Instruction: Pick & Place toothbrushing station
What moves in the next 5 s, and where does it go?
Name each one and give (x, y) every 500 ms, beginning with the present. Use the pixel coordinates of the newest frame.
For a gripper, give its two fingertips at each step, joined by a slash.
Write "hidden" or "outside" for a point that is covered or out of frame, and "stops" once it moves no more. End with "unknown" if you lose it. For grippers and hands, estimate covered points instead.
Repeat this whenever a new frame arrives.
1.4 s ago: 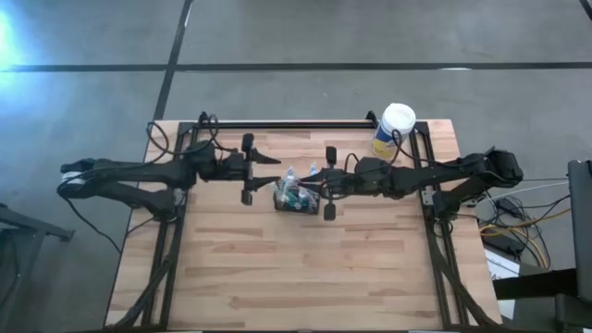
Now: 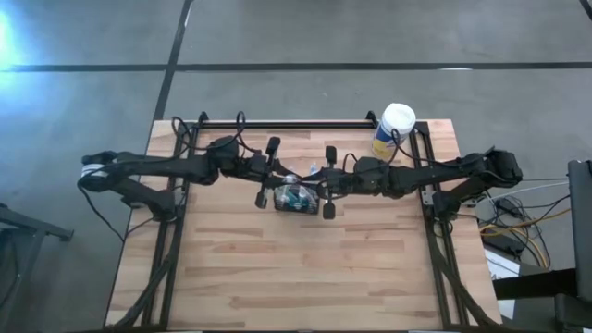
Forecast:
wrapped white toothbrush: (304, 182) (275, 182) (218, 188) (222, 192) (225, 196) (228, 195) (237, 191) (258, 193) (273, 195) (269, 192) (275, 184)
robot's left gripper: (298, 175)/(298, 177) (271, 175)/(271, 176) (219, 181)/(218, 183) (219, 187)/(218, 188) (228, 193)/(228, 194) (229, 192)/(229, 193) (238, 186)/(237, 188) (262, 187)/(262, 188) (278, 187)/(277, 189) (267, 183)/(266, 185) (275, 170)/(275, 171)
robot's right gripper: (298, 182)/(298, 181) (311, 178)/(311, 173) (343, 186)/(343, 183) (370, 186)/(370, 185) (366, 191)/(366, 190) (363, 193)/(363, 191) (363, 185)/(363, 183) stops

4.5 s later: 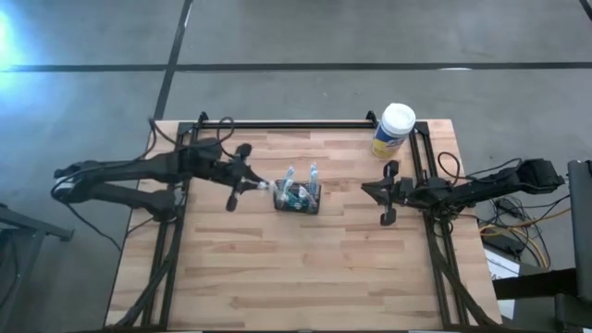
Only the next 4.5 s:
wrapped white toothbrush: (269, 192) (275, 184) (281, 187) stops
robot's left gripper: (267, 183)/(266, 185) (275, 170)/(275, 171) (283, 176)/(283, 177) (287, 179)/(287, 181) (285, 182)/(285, 184) (285, 175)/(284, 186) (272, 163)/(271, 181) (243, 168)/(243, 172) (236, 172)/(236, 172) (233, 183)/(233, 183)

